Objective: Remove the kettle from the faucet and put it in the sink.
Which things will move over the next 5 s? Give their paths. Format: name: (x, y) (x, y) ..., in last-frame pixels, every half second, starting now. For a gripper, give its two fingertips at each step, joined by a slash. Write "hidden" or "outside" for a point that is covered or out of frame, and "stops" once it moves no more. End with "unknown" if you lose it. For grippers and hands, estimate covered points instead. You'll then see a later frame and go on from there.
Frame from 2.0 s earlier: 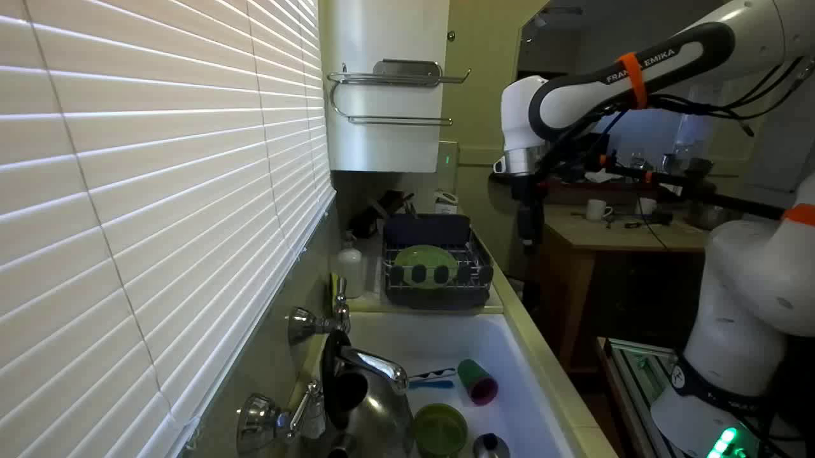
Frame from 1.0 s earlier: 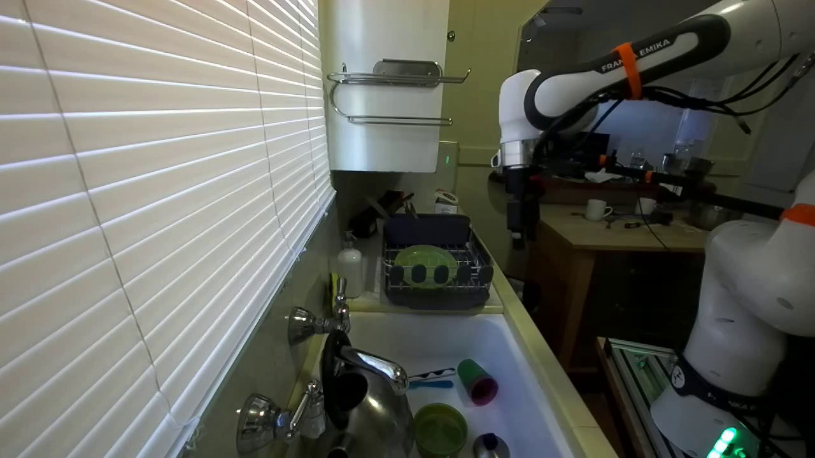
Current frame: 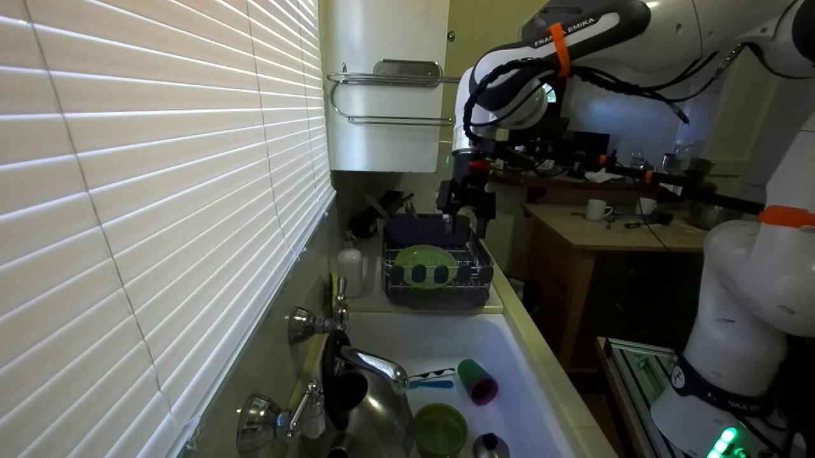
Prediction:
gripper: (480, 239)/(452, 236) (463, 245)/(434, 238) (418, 282)/(381, 269) (405, 293)/(365, 280) (389, 299)/(348, 280) (377, 315)/(335, 289) (371, 331)/(329, 301) (369, 346)/(331, 319) (359, 349)/(332, 331) (360, 355)/(327, 333) (344, 352)/(329, 342)

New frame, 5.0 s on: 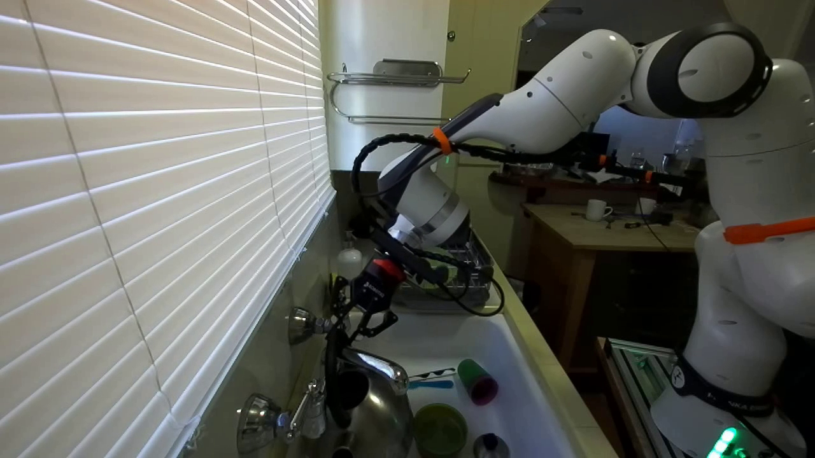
gripper: (344, 352)/(329, 342) (342, 351)/(330, 343) (345, 345)/(332, 336) (341, 319)/(327, 308) (380, 331)/(346, 310) (396, 327)/(354, 306) (374, 331)/(347, 318) (355, 337)/(332, 327) (349, 344)/(333, 337) stops

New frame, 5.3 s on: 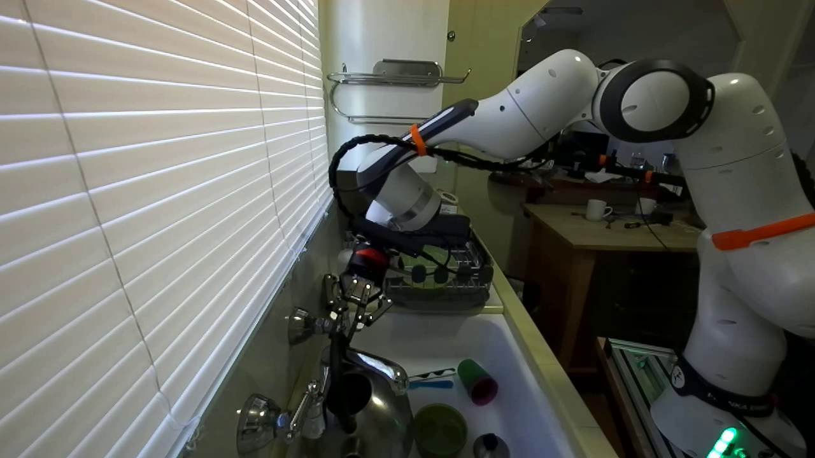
steel kettle with black handle: (363, 410) (362, 409) (361, 408) (361, 408) (364, 412) (370, 415) (382, 418) (407, 422) (420, 432) (425, 442) (444, 451)
gripper: (348, 345)/(335, 340) (349, 349)/(335, 344) (353, 349)/(339, 344) (367, 353)/(352, 347) (382, 354)/(363, 348) (384, 355)/(371, 351) (397, 357)/(384, 353) (435, 352)/(422, 347) (449, 358)/(435, 353) (454, 373)/(438, 368) (464, 391)/(446, 385)

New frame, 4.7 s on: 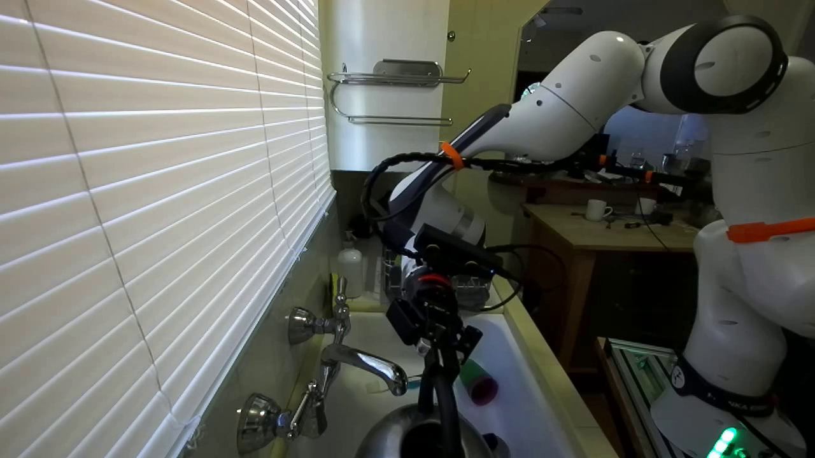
steel kettle with black handle: (427, 445) (453, 453) (488, 456) (484, 457) hidden hidden hidden hidden hidden hidden hidden
gripper: (456, 379)/(440, 373) (476, 402)/(459, 397) (513, 437)/(495, 434) outside/(479, 457) outside outside outside outside outside outside (503, 446)/(448, 448)

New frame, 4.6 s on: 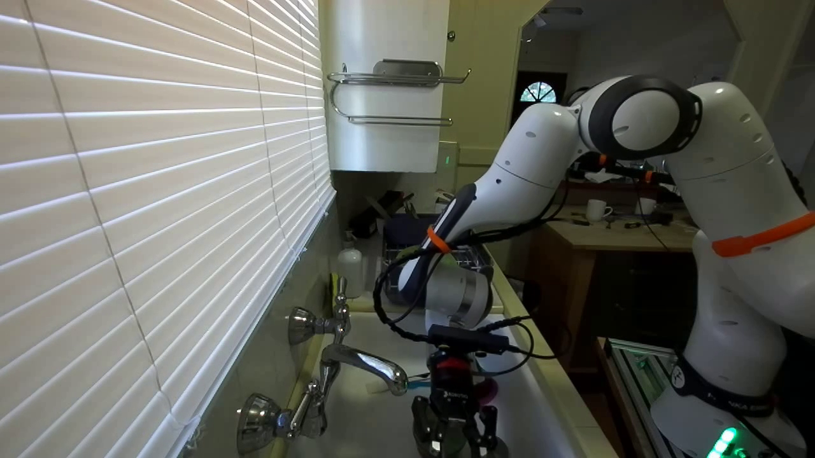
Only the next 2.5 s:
gripper: outside (508, 434)/(453, 439) (538, 351)/(492, 372) (558, 252)/(523, 282) (548, 220)/(514, 250) (547, 220)/(514, 250)

